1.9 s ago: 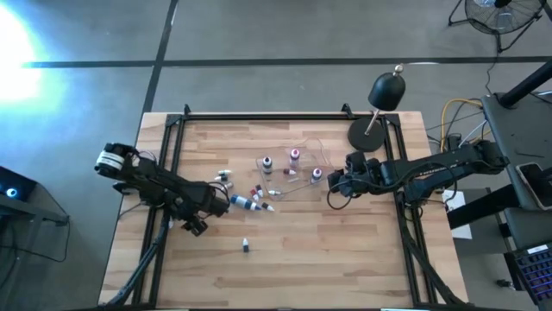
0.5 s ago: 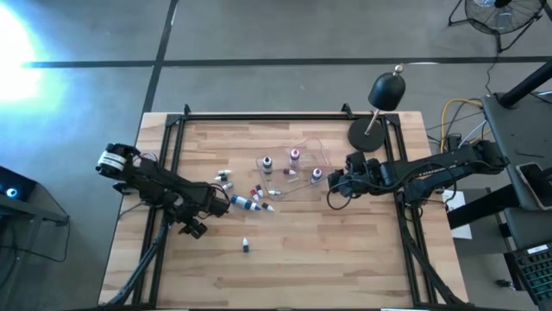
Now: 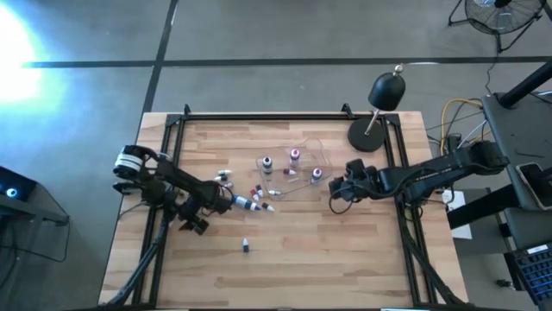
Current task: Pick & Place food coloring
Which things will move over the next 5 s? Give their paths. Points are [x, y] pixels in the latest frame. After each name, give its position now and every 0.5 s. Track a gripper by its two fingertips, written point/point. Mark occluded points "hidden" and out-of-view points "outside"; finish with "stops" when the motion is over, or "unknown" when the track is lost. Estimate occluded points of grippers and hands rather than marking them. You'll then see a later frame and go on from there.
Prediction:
small brown food coloring bottle: [171, 221] [172, 215] [172, 215] [172, 215] [172, 215] [172, 215] hidden hidden hidden hidden [179, 200]
robot's left gripper: [174, 223]/[181, 229] [188, 211]/[195, 216] [178, 211]/[185, 217] [180, 208]/[188, 211] [173, 203]/[181, 205] [167, 213]/[176, 214] [162, 218]/[171, 219] [172, 217]/[182, 217] [188, 208]/[197, 210] [185, 206]/[193, 211] [186, 202]/[189, 209]

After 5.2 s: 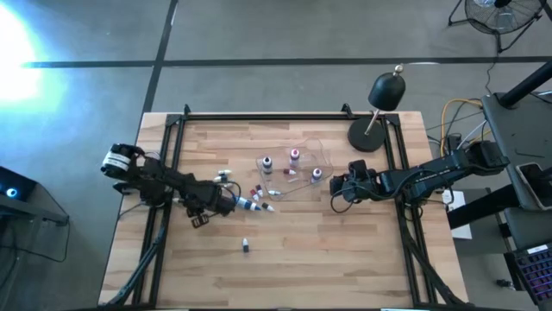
robot's left gripper: [190, 202]/[192, 208] [188, 199]/[189, 206] [185, 199]/[186, 206] [191, 199]/[194, 205] [187, 198]/[189, 205] [185, 200]/[189, 206] [217, 198]/[223, 201] [217, 198]/[223, 200] [197, 205]/[205, 204] [181, 208]/[188, 205] [179, 207]/[186, 204]

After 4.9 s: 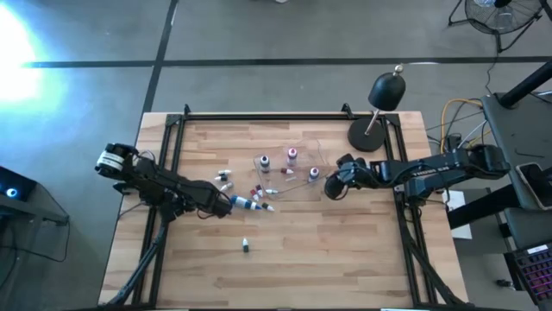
robot's left gripper: [181, 208]/[188, 205] [182, 209]/[188, 205] [180, 203]/[186, 200] [183, 198]/[188, 196] [185, 198]/[187, 197] [214, 186]/[216, 185] [275, 158]/[277, 158] [276, 153]/[282, 152] [247, 154]/[256, 156] [207, 180]/[215, 185] [201, 169]/[203, 178]
robot's right gripper: [327, 179]/[334, 174] [337, 174]/[344, 169] [337, 174]/[344, 169] [337, 174]/[344, 169] [336, 180]/[344, 174] [348, 165]/[356, 160] [354, 161]/[362, 156] [356, 165]/[365, 159] [356, 164]/[364, 159] [355, 164]/[363, 159] [353, 168]/[361, 162]

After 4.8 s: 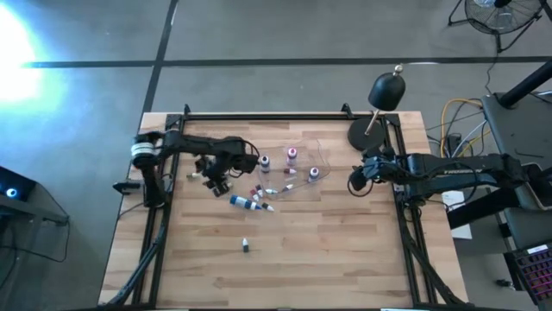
small dark food coloring bottle: [192, 175] [192, 175] [192, 175] [192, 176] [192, 177] hidden hidden hidden hidden hidden [297, 179]
robot's left gripper: [200, 174]/[205, 183] [208, 164]/[211, 172] [192, 176]/[195, 184] [198, 172]/[201, 180] [197, 174]/[198, 180] [201, 174]/[202, 175] [254, 146]/[255, 146] [285, 151]/[288, 153] [242, 151]/[248, 158] [227, 164]/[233, 171] [233, 165]/[235, 173]
robot's right gripper: [354, 167]/[361, 161] [353, 170]/[361, 164] [354, 171]/[361, 165] [354, 172]/[362, 166] [353, 170]/[361, 165] [353, 165]/[362, 161] [349, 163]/[357, 159] [348, 166]/[356, 161] [348, 169]/[355, 164] [346, 173]/[353, 167] [345, 176]/[352, 171]

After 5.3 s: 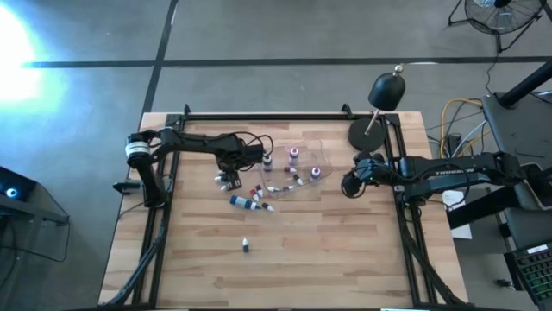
small green food coloring bottle: [224, 172] hidden hidden hidden hidden hidden hidden [275, 167] stops
robot's left gripper: [227, 166]/[229, 174] [229, 166]/[231, 174] [227, 166]/[229, 174] [229, 168]/[229, 176] [229, 171]/[229, 173] [239, 157]/[239, 158] [282, 140]/[284, 143] [244, 147]/[249, 156] [216, 175]/[225, 179] [220, 171]/[230, 170] [218, 178]/[227, 175]

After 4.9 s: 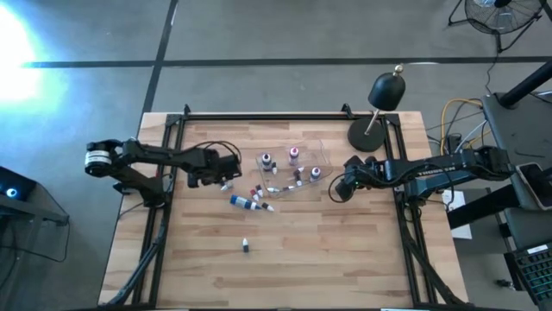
small black food coloring bottle: [221, 181] hidden hidden hidden [284, 165] [285, 174] stops
small red food coloring bottle: [298, 171] [298, 171] [298, 171] [298, 171] [302, 170] [310, 169] stops
robot's left gripper: [220, 178]/[229, 176] [220, 181]/[226, 178] [222, 177]/[224, 176] [243, 156]/[245, 156] [266, 145]/[270, 149] [227, 180]/[230, 185] [224, 197]/[228, 202] [219, 191]/[223, 195] [224, 183]/[227, 188] [228, 187]/[230, 192] [231, 184]/[232, 186]

